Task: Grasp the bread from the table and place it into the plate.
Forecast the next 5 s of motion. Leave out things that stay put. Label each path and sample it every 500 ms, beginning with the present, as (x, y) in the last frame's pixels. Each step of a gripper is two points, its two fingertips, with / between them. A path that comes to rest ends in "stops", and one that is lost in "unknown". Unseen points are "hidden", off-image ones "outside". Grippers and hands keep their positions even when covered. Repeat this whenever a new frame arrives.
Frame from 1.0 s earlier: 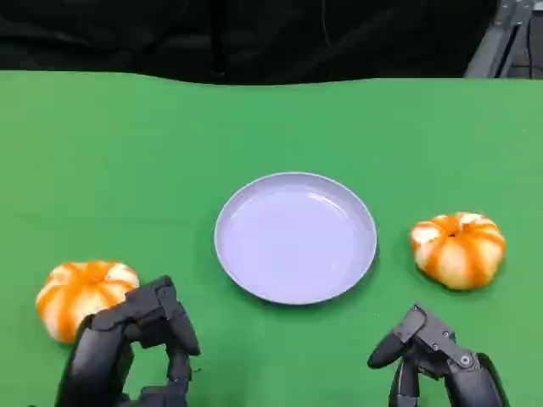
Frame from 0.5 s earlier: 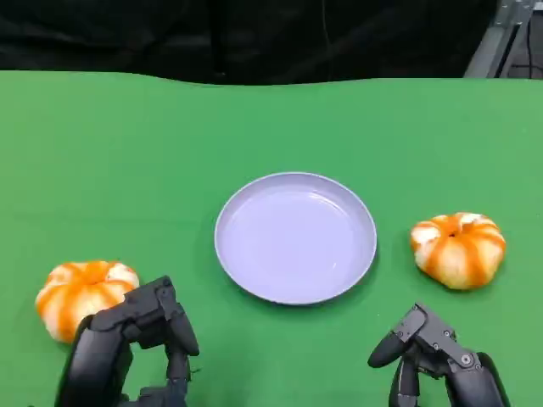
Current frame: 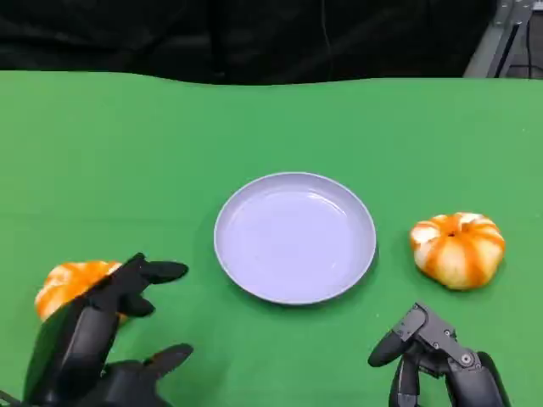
orange striped bread bun: (87, 301) (87, 301) (89, 299) (99, 286) (137, 249) (218, 215) (274, 220) (301, 237) (298, 250) stops
left gripper: (190, 348)/(186, 270) (113, 343)/(122, 250) (95, 341)/(100, 263) (100, 326)/(107, 261) (133, 293)/(146, 242) (208, 258)/(227, 209) (260, 255)/(286, 208) (290, 261)/(321, 201) (292, 263)/(314, 176) (265, 274)/(274, 192) (228, 295)/(238, 231)
right gripper: (409, 349)/(372, 363) (401, 350)/(362, 365) (400, 351)/(361, 365) (403, 353)/(363, 368) (402, 353)/(362, 368) (401, 352)/(360, 367) (398, 353)/(358, 369) (396, 354)/(356, 369) stops

